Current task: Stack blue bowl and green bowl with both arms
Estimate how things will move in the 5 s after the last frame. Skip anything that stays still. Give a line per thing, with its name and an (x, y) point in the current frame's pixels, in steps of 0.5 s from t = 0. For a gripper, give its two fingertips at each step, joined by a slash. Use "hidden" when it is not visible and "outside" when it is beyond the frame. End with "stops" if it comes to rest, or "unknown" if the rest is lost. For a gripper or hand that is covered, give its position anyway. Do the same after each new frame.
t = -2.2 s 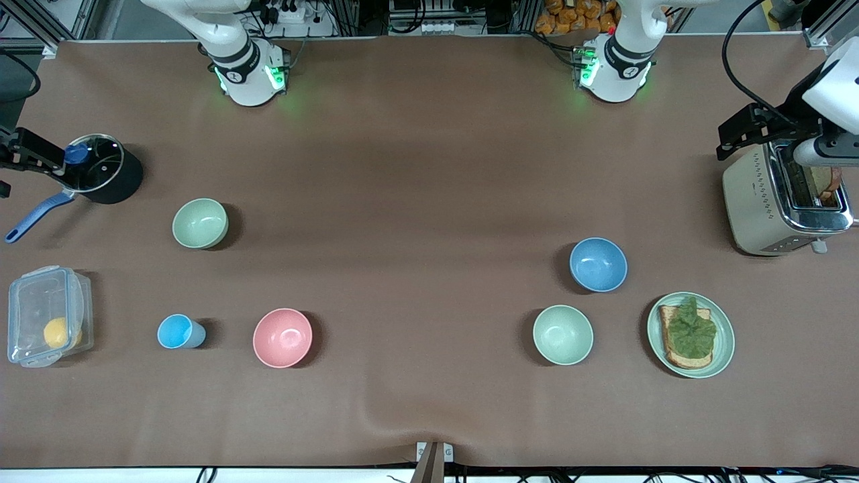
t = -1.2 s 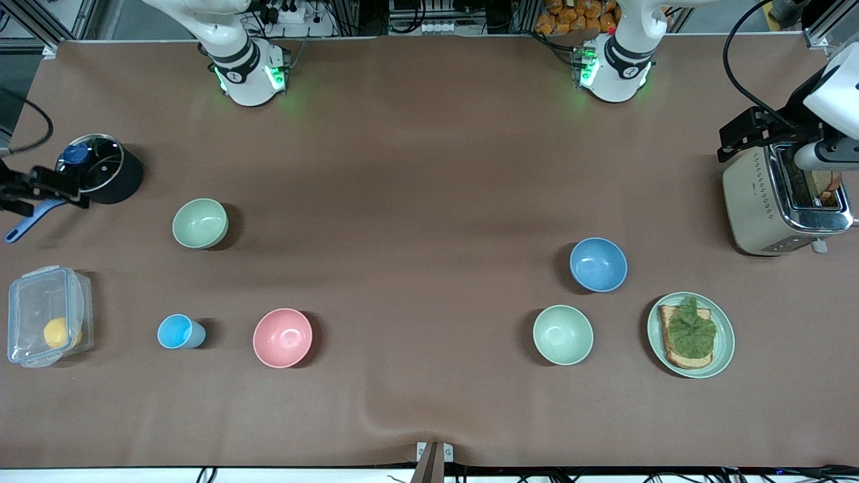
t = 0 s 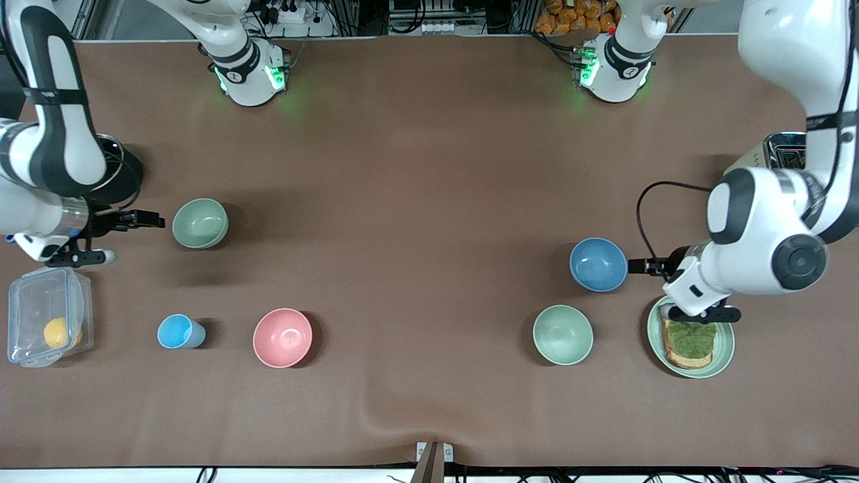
green bowl: (200, 224) (200, 224) (200, 224) (199, 226) (213, 227) (254, 225) (295, 223) (355, 216) (393, 211) (409, 208) (415, 205)
blue bowl: (597, 264) (597, 264) (597, 264) (597, 264) (599, 267) (603, 273) (608, 279) (608, 284) (606, 284) (603, 284) (572, 282)
robot's left gripper: (633, 269)/(674, 269) (620, 273)/(658, 273) (612, 261)/(647, 261) (607, 260)/(641, 260) (616, 262)/(626, 262) (626, 269)/(628, 268) (633, 273)/(635, 272) (631, 278)/(633, 277) (628, 278)/(630, 277) (626, 277)/(627, 276) (605, 274)/(607, 273)
robot's right gripper: (128, 227)/(162, 224) (149, 231)/(180, 228) (156, 233)/(179, 229) (170, 234)/(179, 233) (179, 231)/(180, 230) (189, 228)/(191, 228) (248, 220)/(249, 220) (331, 209)/(333, 209) (377, 203)/(378, 203) (387, 200)/(389, 200) (397, 194)/(399, 194)

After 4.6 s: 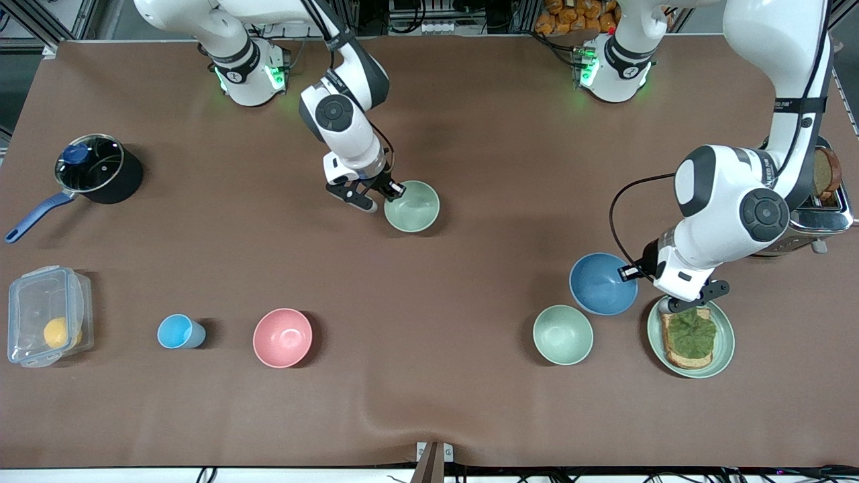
blue bowl: (603, 284) (561, 281) (537, 278) (533, 278) (533, 278) (490, 256) (439, 225) (422, 213) (415, 207) stops
robot's left gripper: (625, 277)/(627, 276) (590, 272)/(592, 271) (553, 265)/(555, 264) (554, 266)/(556, 265) (554, 266)/(556, 265) (520, 252)/(521, 251) (458, 213)/(460, 212) (445, 209)/(447, 208) (437, 200)/(439, 199) stops
robot's right gripper: (390, 198)/(392, 199) (398, 194)/(399, 194) (400, 197)/(401, 198) (390, 192)/(408, 203) (367, 188)/(392, 210) (366, 196)/(377, 228) (382, 203)/(388, 234) stops

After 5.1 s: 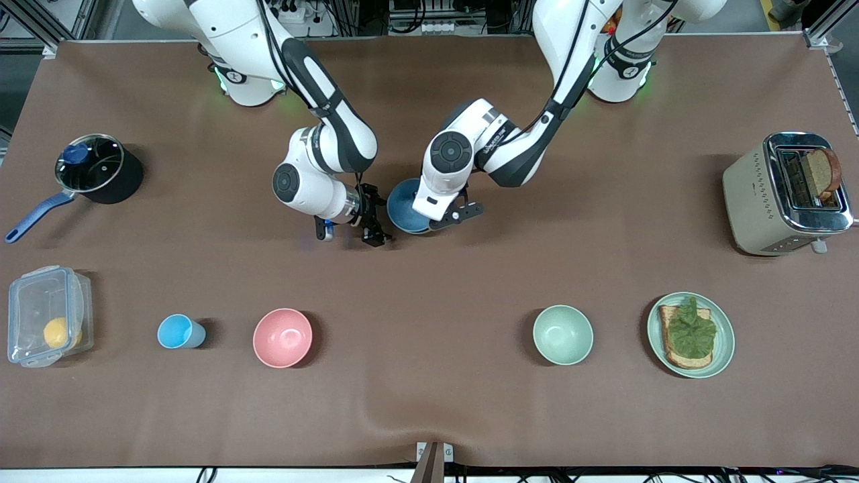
robot's left gripper: (436, 198)/(438, 197) (420, 202)/(446, 193) (453, 235)/(487, 218) (552, 281)/(587, 262) (638, 271)/(678, 258) (648, 235)/(688, 224) (657, 214)/(701, 206) (675, 185)/(726, 182) (702, 151)/(760, 155) stops
robot's right gripper: (385, 205)/(389, 236) (385, 205)/(389, 236) (370, 202)/(379, 233) (318, 194)/(332, 227) (276, 193)/(296, 225) (204, 198)/(233, 226) (125, 206)/(160, 227) (92, 210)/(136, 227) (65, 208)/(112, 222) (49, 209)/(101, 218) (43, 191)/(97, 199)

